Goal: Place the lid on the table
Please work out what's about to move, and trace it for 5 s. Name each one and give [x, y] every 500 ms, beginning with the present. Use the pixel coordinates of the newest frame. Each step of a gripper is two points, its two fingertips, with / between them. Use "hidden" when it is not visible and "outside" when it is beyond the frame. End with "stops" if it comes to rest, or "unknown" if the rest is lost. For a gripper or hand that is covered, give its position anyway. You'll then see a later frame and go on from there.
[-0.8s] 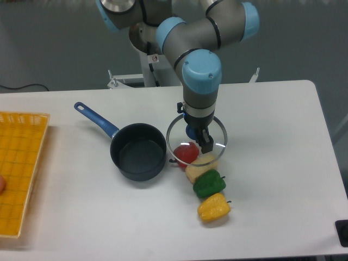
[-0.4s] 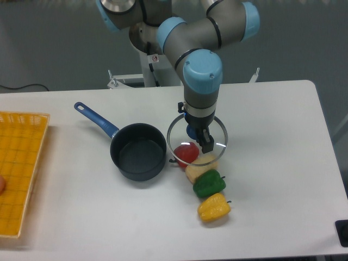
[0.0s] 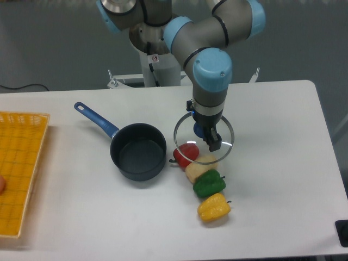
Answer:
glass lid with blue knob: [204, 138] [220, 135] [244, 135] [256, 140] [259, 143] [260, 146] [260, 149] [260, 151] [261, 152] stops
gripper: [206, 141]/[201, 130] [221, 139]/[216, 128] [246, 138]/[242, 127] [258, 143]/[253, 133] [262, 146]/[258, 136] [263, 149]/[259, 139] [261, 152]/[257, 143] [263, 154]/[258, 145] [263, 155]/[259, 146] stops

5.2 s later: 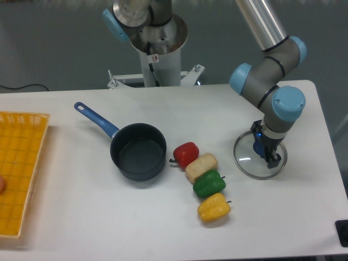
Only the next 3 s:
gripper: [262, 158]/[257, 147] [264, 161]/[256, 143] [266, 163]/[256, 141] [268, 163]/[256, 140] [277, 161]/[264, 138] [278, 158]/[264, 134] [275, 153]/[261, 127]

